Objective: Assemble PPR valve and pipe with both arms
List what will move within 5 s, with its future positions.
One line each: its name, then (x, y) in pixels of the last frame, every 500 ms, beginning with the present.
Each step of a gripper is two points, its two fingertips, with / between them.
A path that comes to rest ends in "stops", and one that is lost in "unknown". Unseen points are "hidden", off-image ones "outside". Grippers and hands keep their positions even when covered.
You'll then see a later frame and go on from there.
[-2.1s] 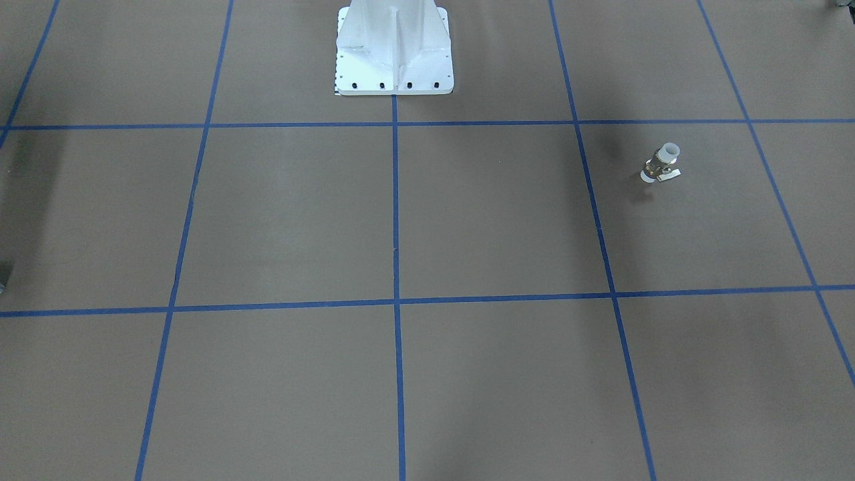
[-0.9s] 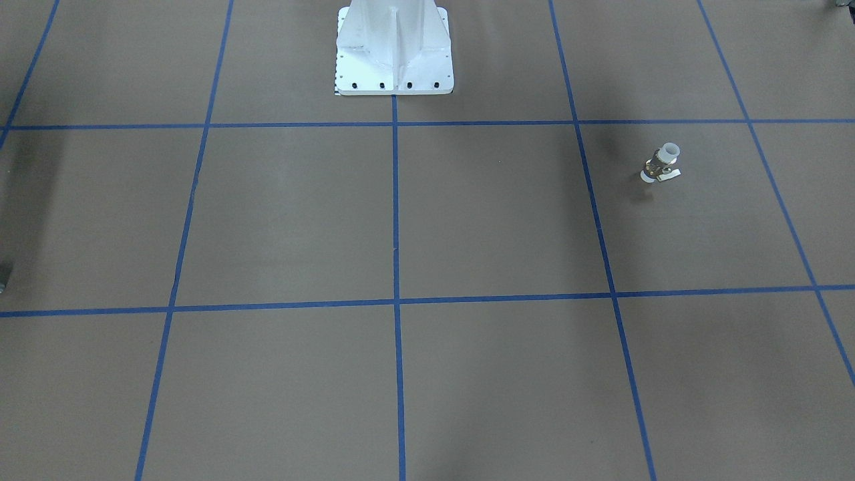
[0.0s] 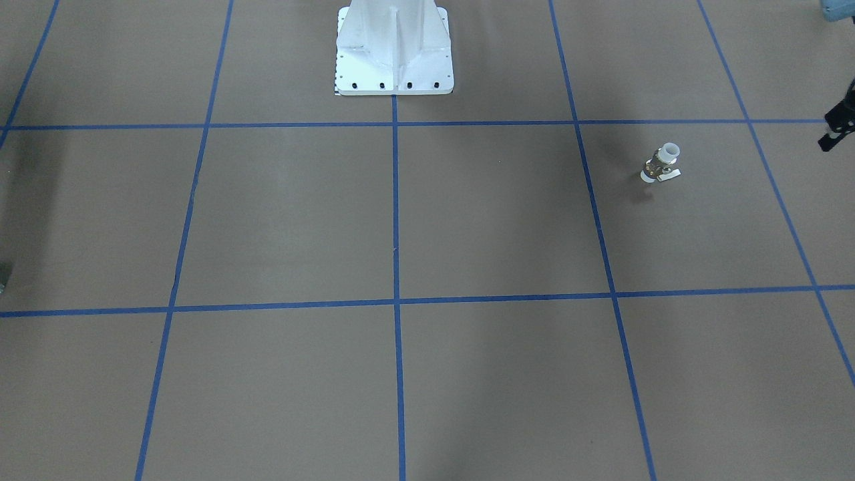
robot's left gripper: outside/(824, 146) (755, 143)/(707, 150) (714, 152)/(669, 160) (709, 157)/(666, 164) (704, 154)/(661, 161) (697, 156)/(655, 163) (693, 156)/(651, 163) (686, 155)/(650, 161) (682, 155)/(653, 160) (679, 157)/(655, 161) (666, 150)/(647, 152)

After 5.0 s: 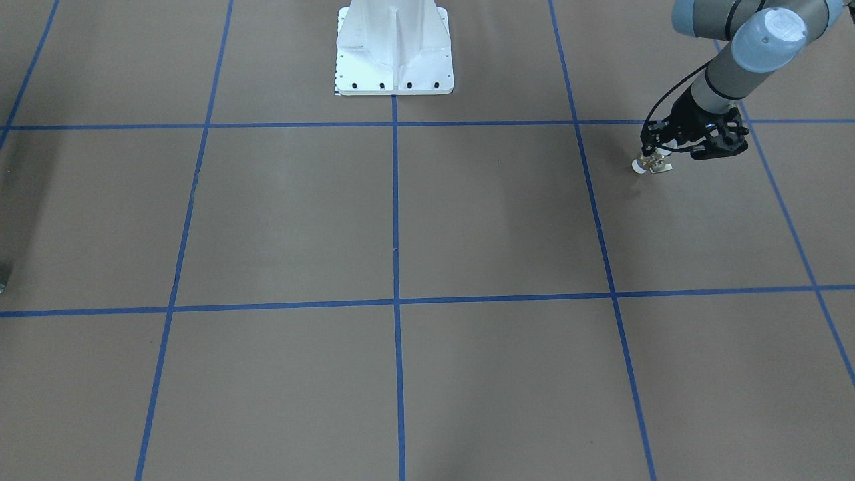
white and brass PPR valve: (652, 158) (594, 155) (535, 151) hidden hidden hidden hidden hidden (393, 227) stops
robot's left gripper: (667, 150)/(648, 153) (640, 138)/(620, 141) (554, 137)/(529, 142) (464, 189)/(438, 193) (426, 223)/(403, 225) (420, 229)/(397, 229) (416, 231)/(394, 231) (415, 230)/(393, 228) (411, 228)/(389, 226) (413, 227)/(383, 224) (418, 225)/(372, 221)

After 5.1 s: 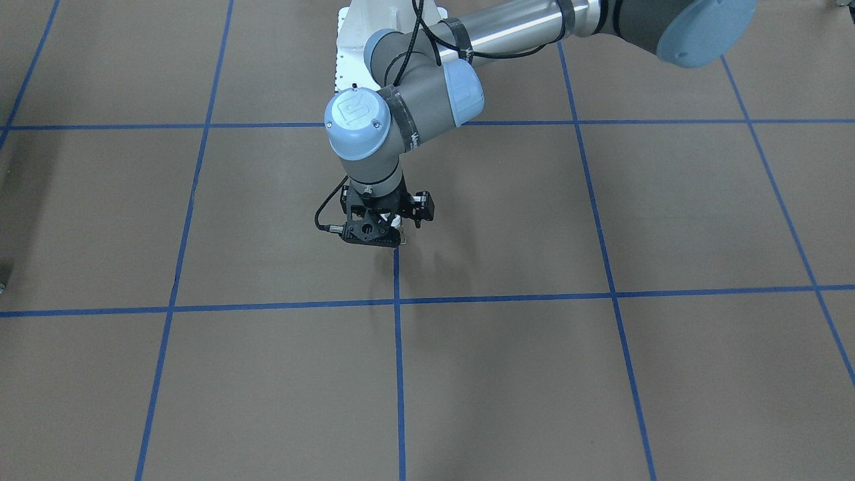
robot's left gripper: (419, 226)/(372, 222) (472, 232)/(417, 228) (618, 233)/(562, 223) (668, 229)/(612, 217) stops
robot's right gripper: outside outside outside outside outside (5, 261)/outside (11, 262)/outside (18, 264)/outside (18, 274)/outside stops

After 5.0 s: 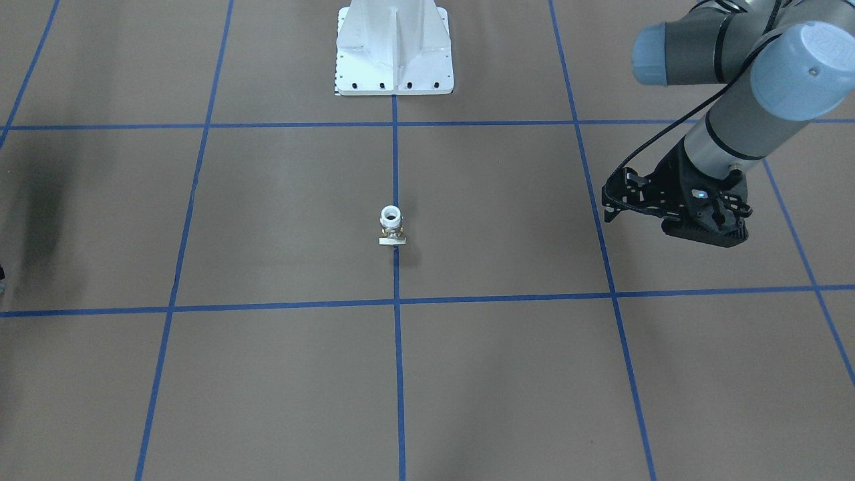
small metal pipe fitting: (1, 282) (1, 282) (1, 282) (1, 282) hidden hidden (47, 339) (179, 296) (341, 244) hidden hidden
robot's left gripper: (665, 230)/(609, 218) (666, 230)/(610, 219) (665, 230)/(609, 219) (664, 230)/(608, 218) (664, 230)/(608, 218) (670, 230)/(613, 218) (716, 236)/(658, 223) (758, 236)/(699, 222) stops
robot's right gripper: (15, 278)/outside (13, 282)/outside (13, 281)/outside (11, 282)/outside outside outside (122, 319)/(103, 321) (301, 261)/(283, 260) (391, 226)/(374, 224) (404, 214)/(388, 212) (397, 216)/(381, 213)

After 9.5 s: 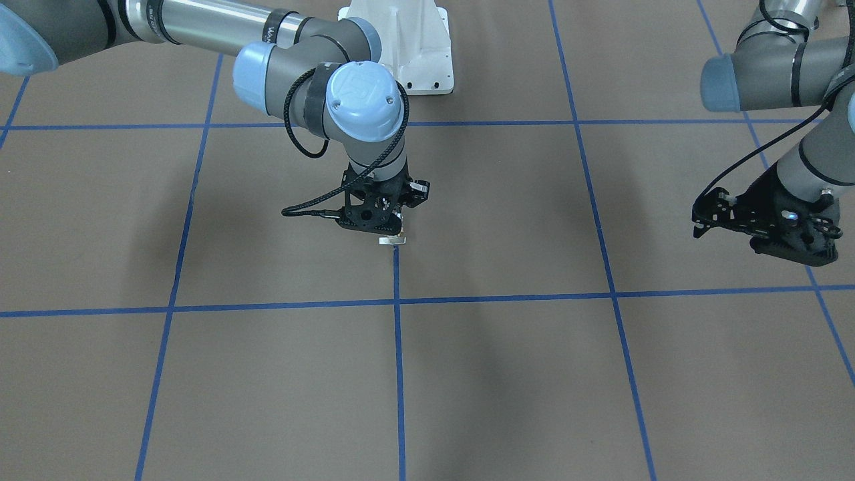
robot's left gripper: (757, 248)/(700, 233) (757, 248)/(700, 233) (757, 248)/(700, 233) (758, 248)/(700, 233) (758, 248)/(700, 234) (758, 248)/(701, 234) (796, 251)/(735, 235) outside outside outside outside
robot's right gripper: (401, 210)/(386, 208) (402, 211)/(387, 209) (402, 211)/(385, 209) (406, 212)/(378, 208) (412, 210)/(379, 206) (415, 193)/(361, 188) (267, 231)/(205, 231) (24, 248)/outside outside outside outside

